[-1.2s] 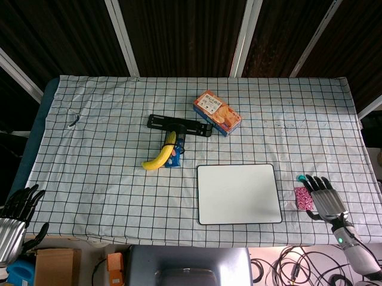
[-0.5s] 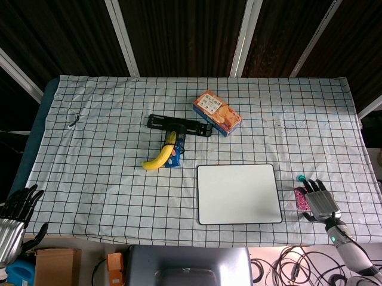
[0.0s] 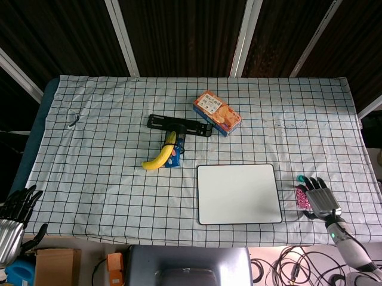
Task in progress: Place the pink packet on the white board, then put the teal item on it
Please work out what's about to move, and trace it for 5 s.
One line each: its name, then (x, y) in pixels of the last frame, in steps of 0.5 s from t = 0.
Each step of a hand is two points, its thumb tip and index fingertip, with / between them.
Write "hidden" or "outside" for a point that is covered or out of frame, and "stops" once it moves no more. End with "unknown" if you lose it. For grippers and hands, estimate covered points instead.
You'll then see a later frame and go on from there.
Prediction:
pink patterned packet: (304, 198) (307, 198) (295, 189) (264, 185) (249, 185) stops
small round teal item: (301, 178) (301, 178) (301, 178) (301, 178) (301, 178) (301, 178) (301, 178) (301, 179) (296, 179) (272, 176) (254, 182)
right robot hand: (303, 211)/(298, 187) (303, 208)/(300, 188) (290, 201)/(285, 184) (264, 198)/(255, 178) (265, 197)/(258, 175) (294, 184)/(291, 166) (302, 184)/(302, 171) (301, 184)/(302, 173) (295, 183)/(295, 174) (272, 182)/(271, 172) (256, 187)/(252, 175)

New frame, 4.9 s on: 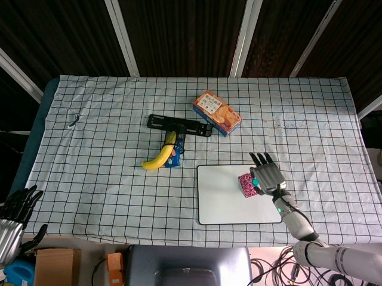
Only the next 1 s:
right robot hand: (255, 187)/(253, 176) (256, 189)/(249, 170) (285, 197)/(281, 165)

